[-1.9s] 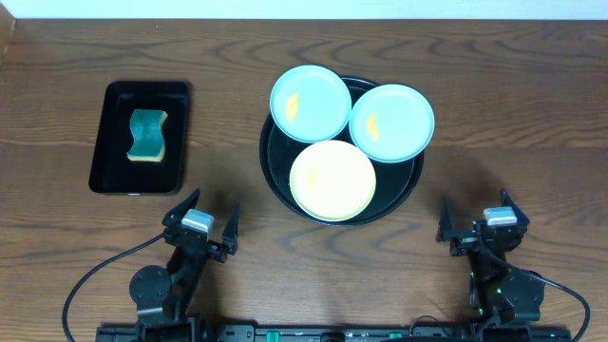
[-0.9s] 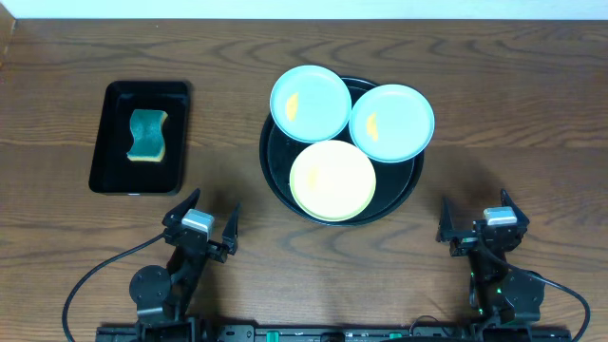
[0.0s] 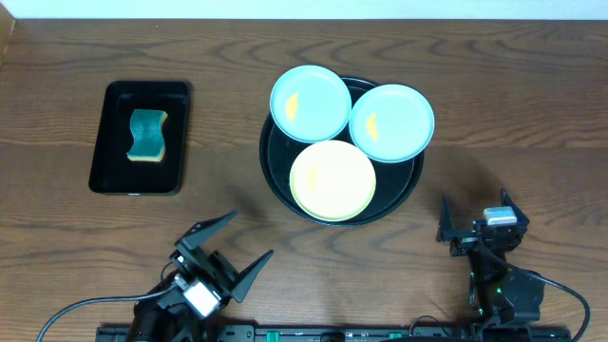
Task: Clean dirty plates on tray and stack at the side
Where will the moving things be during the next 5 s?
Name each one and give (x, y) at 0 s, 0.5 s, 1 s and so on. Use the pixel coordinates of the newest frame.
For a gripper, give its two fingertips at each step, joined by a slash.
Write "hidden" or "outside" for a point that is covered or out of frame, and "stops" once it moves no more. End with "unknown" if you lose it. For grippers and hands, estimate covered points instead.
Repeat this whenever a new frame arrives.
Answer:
robot's left gripper: (244, 222)/(276, 260) (196, 165)/(240, 191) (164, 81)/(208, 90) (65, 121)/(104, 96) (60, 116)/(98, 91) (96, 129)/(128, 108) (123, 120)/(163, 113) (112, 114)/(152, 106) (128, 126)/(161, 119) (136, 139)/(167, 132) (138, 138)/(165, 133)

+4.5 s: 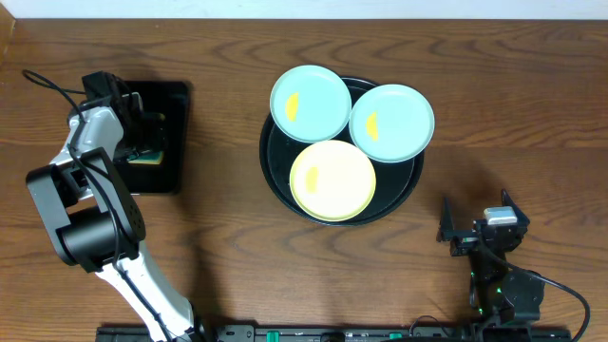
robot's left gripper: (136, 139)/(167, 132) (138, 138)/(165, 133) (130, 128)/(165, 122) (135, 124)/(154, 121) (131, 122)/(153, 118) (128, 124)/(157, 120) (127, 136)/(158, 132) (117, 126)/(151, 122) (123, 125)/(155, 121) (126, 128)/(154, 124) (126, 133)/(150, 128)

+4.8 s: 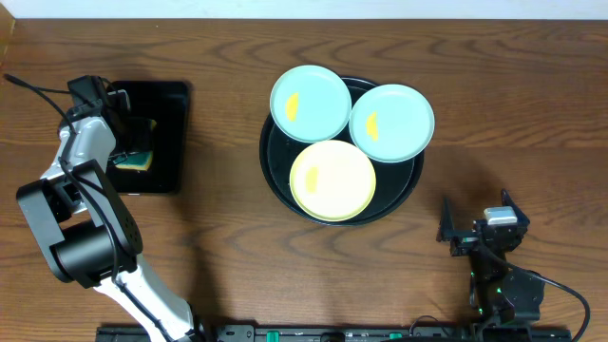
robot's left gripper: (122, 134)/(150, 129) (140, 134)/(144, 133) (136, 138)/(164, 131) (133, 134)/(164, 126) (119, 131)/(152, 124) (124, 137)/(156, 130) (126, 140)/(157, 133) (126, 140)/(157, 133) (131, 145)/(160, 138) (129, 140)/(159, 134) (136, 138)/(151, 135)

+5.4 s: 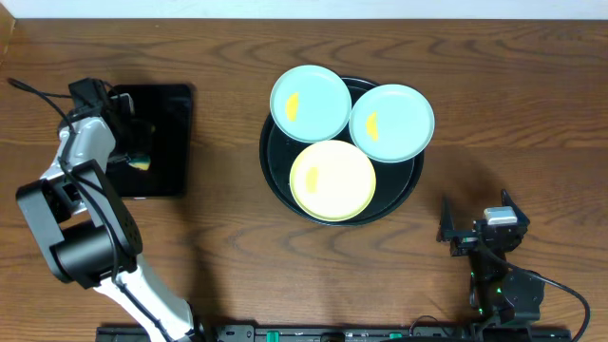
green and yellow sponge: (138, 144) (134, 125) (143, 140) (148, 138) (153, 136) (221, 163) (285, 180) (318, 177) (323, 177) (327, 177) (329, 175)
robot's left gripper: (141, 135)/(145, 134) (137, 114)/(142, 113) (148, 130)/(152, 129) (130, 129)/(134, 128) (130, 116)/(134, 114) (242, 155)/(246, 153) (306, 183)/(310, 182) (330, 180)/(334, 179) (332, 179)/(345, 176) (330, 175)/(351, 173) (329, 171)/(354, 170)

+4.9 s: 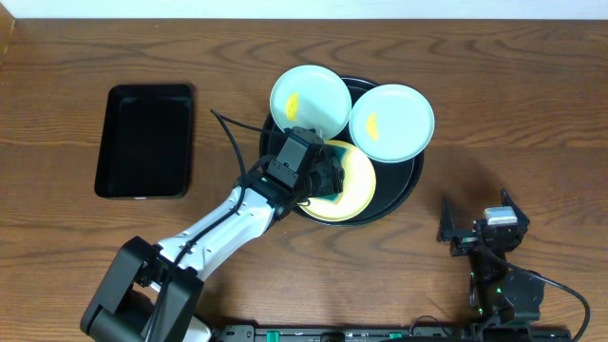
robot's left gripper: (330, 171)/(353, 169) (327, 172)/(353, 171) (256, 146)/(285, 140) (185, 166)/(215, 149) (181, 172)/(210, 154) (181, 173)/(211, 156) (181, 176)/(211, 158) (181, 179)/(211, 161) (182, 182)/(211, 164) (182, 182)/(212, 164) (183, 187)/(213, 169)
robot's right gripper: (446, 197)/(499, 190) (446, 197)/(499, 190) (446, 197)/(499, 190) (426, 202)/(477, 186) (426, 235)/(476, 191) (479, 170)/(549, 142) (418, 139)/(456, 109) (379, 150)/(430, 143) (372, 153)/(393, 151) (363, 178)/(384, 176) (372, 181)/(379, 180)

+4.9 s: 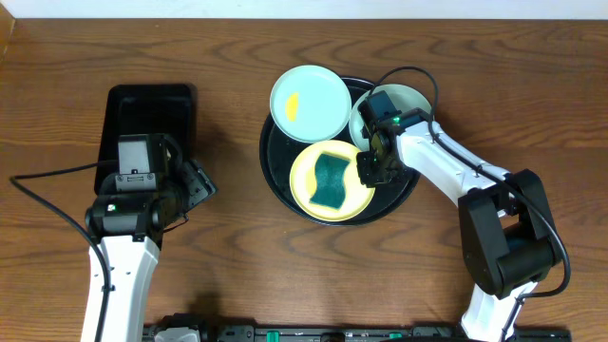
robot's left gripper: (183, 185)/(212, 167) (199, 184)/(229, 171) (244, 180)/(269, 173) (298, 170)/(323, 168) (316, 169)/(342, 170) (319, 174)/(346, 175) (323, 175)/(349, 176) (327, 177)/(351, 179) (325, 181)/(350, 183) (336, 181)/(341, 182) (316, 180)/(319, 180)
robot's right gripper: (370, 182)/(380, 180) (371, 181)/(376, 181) (372, 180)/(372, 180) stops

